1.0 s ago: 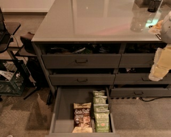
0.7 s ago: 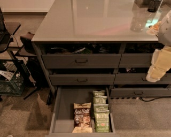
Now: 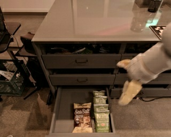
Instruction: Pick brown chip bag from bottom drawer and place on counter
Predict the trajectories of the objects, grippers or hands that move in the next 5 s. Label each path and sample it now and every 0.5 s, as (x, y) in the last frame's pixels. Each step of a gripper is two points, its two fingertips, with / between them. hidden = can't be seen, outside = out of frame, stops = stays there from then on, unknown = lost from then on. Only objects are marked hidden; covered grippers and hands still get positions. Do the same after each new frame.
robot gripper: (117, 65)/(121, 104) (99, 85)/(102, 118) (87, 96)/(85, 126) (79, 99)/(75, 126) (80, 97)/(76, 121) (83, 96)/(79, 118) (85, 98)/(81, 120) (87, 100)/(82, 121) (88, 103)/(84, 123) (90, 105)/(83, 127) (88, 109)/(83, 128)

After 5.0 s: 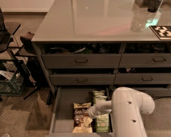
brown chip bag: (83, 118) (83, 118) (83, 118) (82, 119) (81, 121) (82, 122) (84, 120) (83, 113) (82, 112) (80, 111) (83, 104)
grey drawer: (83, 111) (83, 111) (83, 111) (83, 111) (83, 113) (83, 114) stops
robot gripper: (88, 109)/(83, 128) (86, 110)/(82, 128) (86, 111)/(82, 127) (84, 113)/(82, 124) (83, 116)/(82, 123) (84, 117)/(83, 124) (84, 117)/(84, 122) (84, 111)/(82, 115) (83, 109)/(81, 116) (82, 107)/(81, 116) (87, 100)/(84, 110)

